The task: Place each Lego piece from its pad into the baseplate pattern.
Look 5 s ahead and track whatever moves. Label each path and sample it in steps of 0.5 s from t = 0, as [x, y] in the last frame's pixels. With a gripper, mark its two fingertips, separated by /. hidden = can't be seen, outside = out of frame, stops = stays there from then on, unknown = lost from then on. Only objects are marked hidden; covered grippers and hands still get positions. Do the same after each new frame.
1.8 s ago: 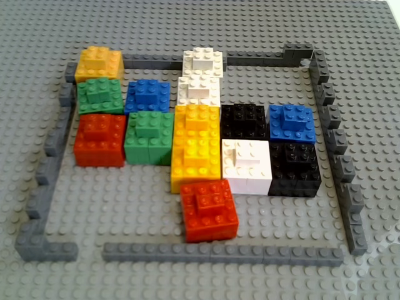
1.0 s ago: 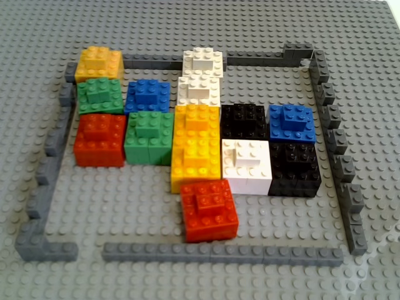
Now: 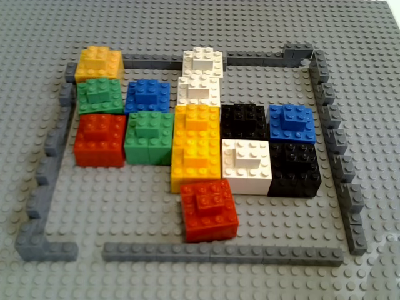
white Lego block: hidden hidden hidden hidden hidden hidden hidden [331, 172] [311, 210] [314, 214] [316, 217]
black Lego block: hidden hidden hidden hidden hidden hidden hidden hidden [7, 92] [52, 45] [90, 5]
right gripper: outside outside outside outside outside outside outside [317, 160]/[353, 154] [296, 200]/[333, 196] [286, 199]/[336, 195] [278, 197]/[343, 190]

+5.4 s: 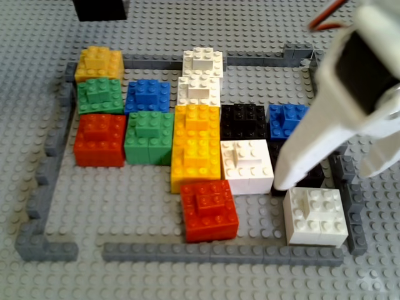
black Lego block: [100, 1] [117, 19] [135, 39] [153, 55] [154, 64] [153, 65] [150, 70] stops
left gripper: outside outside [120, 21]/[149, 27] [139, 39]/[168, 44] [142, 49]/[171, 56] [140, 50]/[169, 58] [141, 52]/[178, 61] [118, 64]/[160, 83] [110, 85]/[120, 101] outside outside

